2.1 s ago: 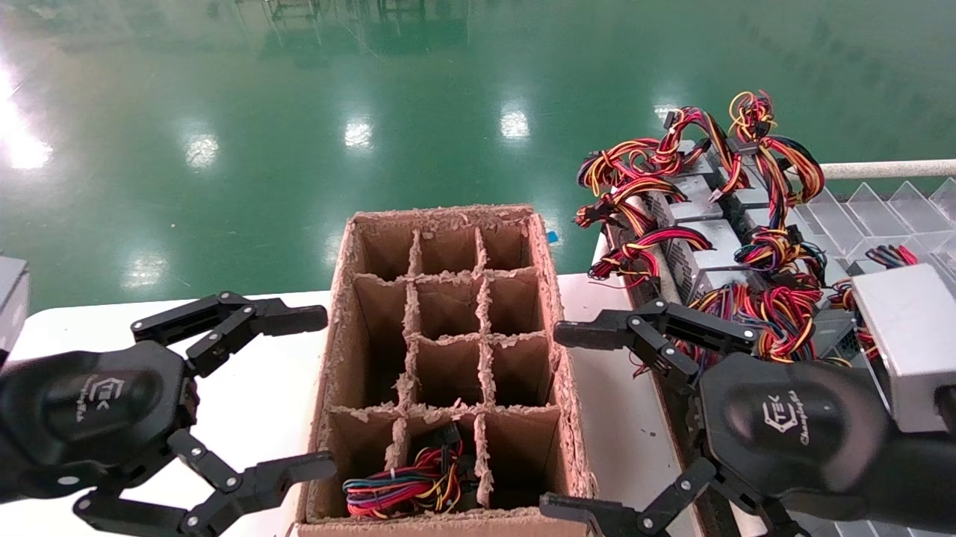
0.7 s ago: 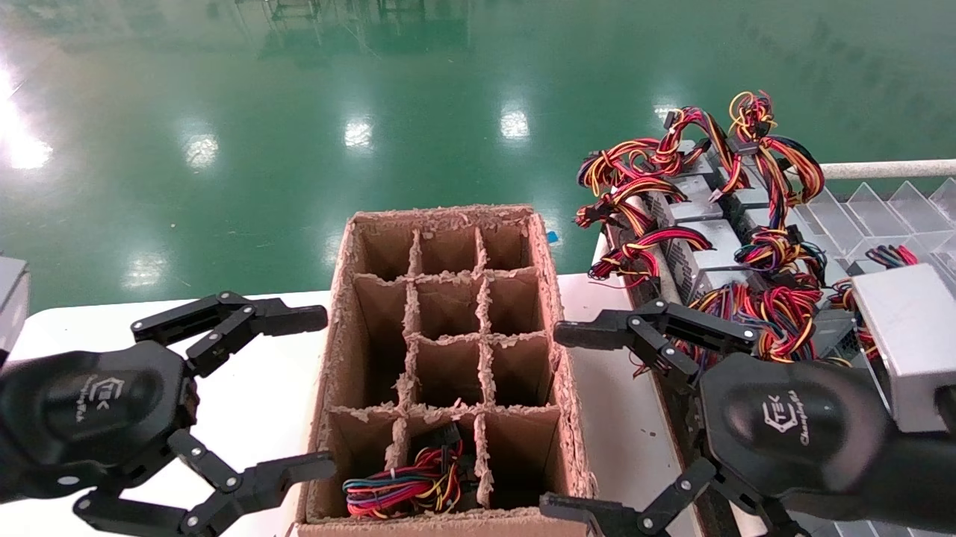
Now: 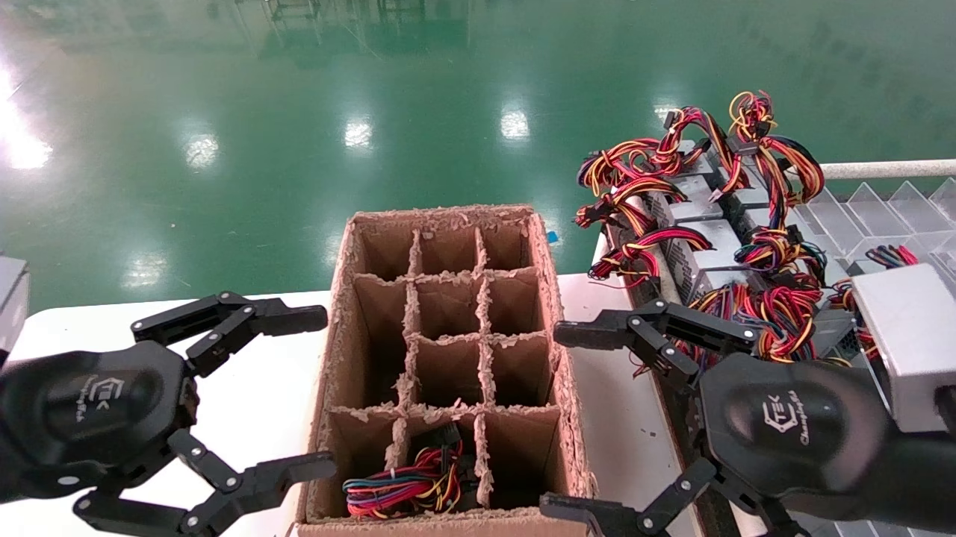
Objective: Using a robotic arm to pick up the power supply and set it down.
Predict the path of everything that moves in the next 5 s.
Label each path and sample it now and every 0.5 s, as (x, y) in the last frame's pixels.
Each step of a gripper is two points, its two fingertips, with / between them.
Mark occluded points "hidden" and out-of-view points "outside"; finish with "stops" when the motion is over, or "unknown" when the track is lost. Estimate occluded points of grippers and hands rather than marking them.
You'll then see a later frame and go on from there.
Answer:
gray power supply with colored cables: (427, 482) (427, 482) (427, 482) (427, 482) (427, 482) (430, 471) (435, 448) (443, 434) (436, 451) (444, 451) (485, 347)
cardboard box with dividers: (445, 385) (445, 385) (445, 385) (445, 385) (445, 385) (447, 378) (451, 364) (452, 353) (445, 362) (441, 372) (441, 373)
robot's left gripper: (330, 460)/(324, 316) (330, 460)/(324, 316) (331, 458)/(325, 317) (341, 442)/(334, 326) (354, 407)/(350, 349) (357, 384)/(355, 368) stops
robot's right gripper: (572, 505)/(576, 365) (572, 505)/(576, 365) (551, 495)/(558, 368) (449, 524)/(458, 415) outside/(388, 460) (369, 529)/(382, 442) (376, 486)/(388, 429) (380, 470)/(385, 448) (384, 463)/(385, 457) (418, 390)/(419, 386) (466, 222)/(467, 218)

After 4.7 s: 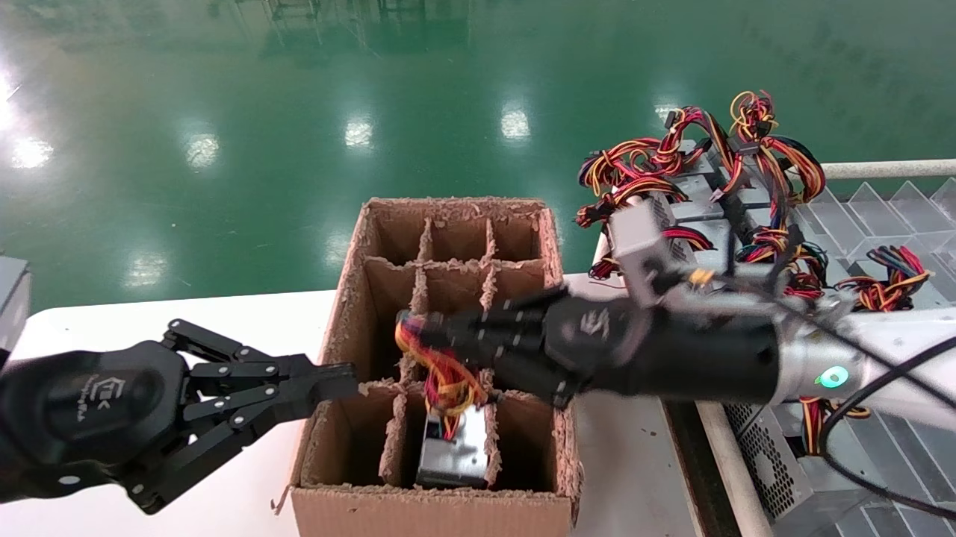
gray power supply with colored cables: (451, 430) (502, 306) (610, 239) (793, 267) (894, 300) (912, 333) hidden (920, 419) (914, 401) (910, 389) (904, 387)
robot's right gripper: (432, 343)/(433, 339) (495, 155)/(496, 150) outside outside outside outside outside outside outside outside outside

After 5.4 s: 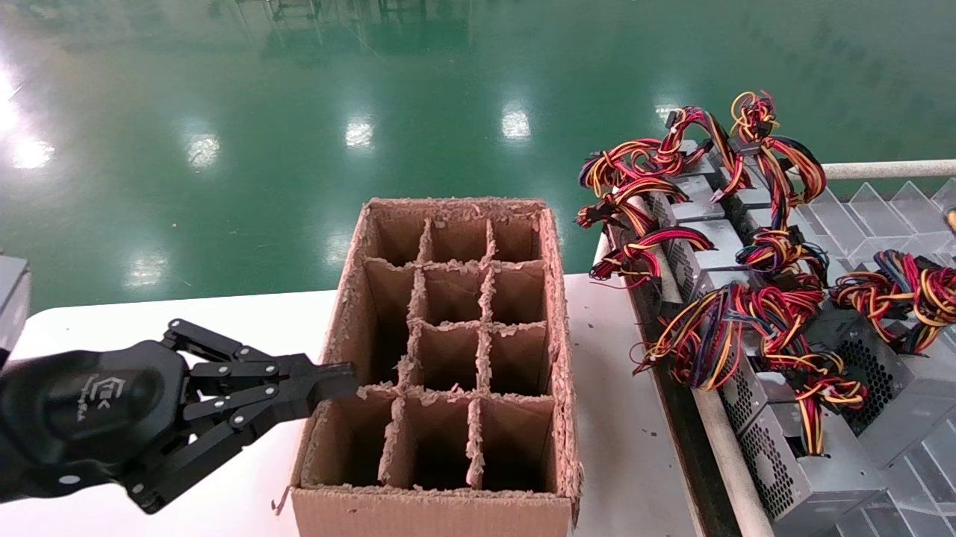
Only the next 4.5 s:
robot's left gripper: (357, 379)/(356, 372) (357, 379)/(356, 372) (357, 379)/(356, 372) (357, 380)/(356, 372) (357, 385)/(355, 367) (353, 411)/(348, 346) (340, 443)/(334, 325) (331, 458)/(325, 316) stops
robot's right gripper: outside outside outside (927, 234)/outside (772, 314)/(797, 221) (669, 397)/(680, 277) (598, 472)/(601, 338) (569, 512)/(572, 371) stops

